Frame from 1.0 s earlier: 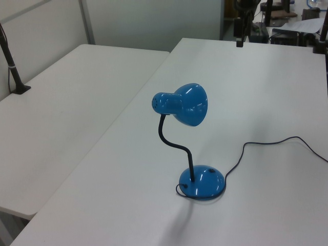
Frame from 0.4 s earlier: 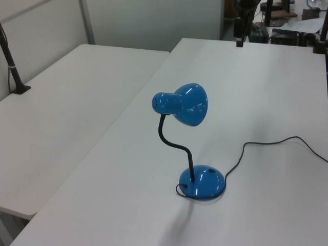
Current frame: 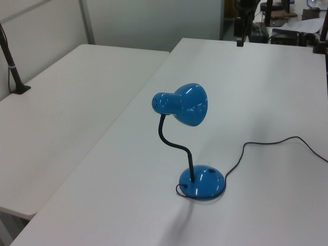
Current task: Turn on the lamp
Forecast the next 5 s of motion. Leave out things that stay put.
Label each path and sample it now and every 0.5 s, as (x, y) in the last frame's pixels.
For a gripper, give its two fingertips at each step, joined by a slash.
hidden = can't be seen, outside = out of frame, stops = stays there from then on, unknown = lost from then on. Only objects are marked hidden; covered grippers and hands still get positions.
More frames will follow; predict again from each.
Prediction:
gripper: (248, 36)/(241, 46) (245, 43)/(244, 47) (244, 52)/(244, 52) (228, 104)/(228, 104) (222, 143)/(222, 143) (214, 167)/(214, 167) (209, 169)/(209, 170) (207, 170)/(208, 170) (211, 168)/(212, 168) (213, 171)/(213, 172) (210, 171)/(210, 171)

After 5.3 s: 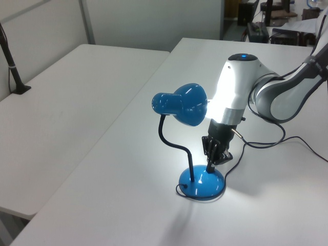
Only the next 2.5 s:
gripper: (209, 172)/(209, 172) (211, 170)/(211, 170) (233, 136)/(233, 136) (242, 87)/(242, 87) (237, 59)/(234, 64) (241, 43)/(233, 54)

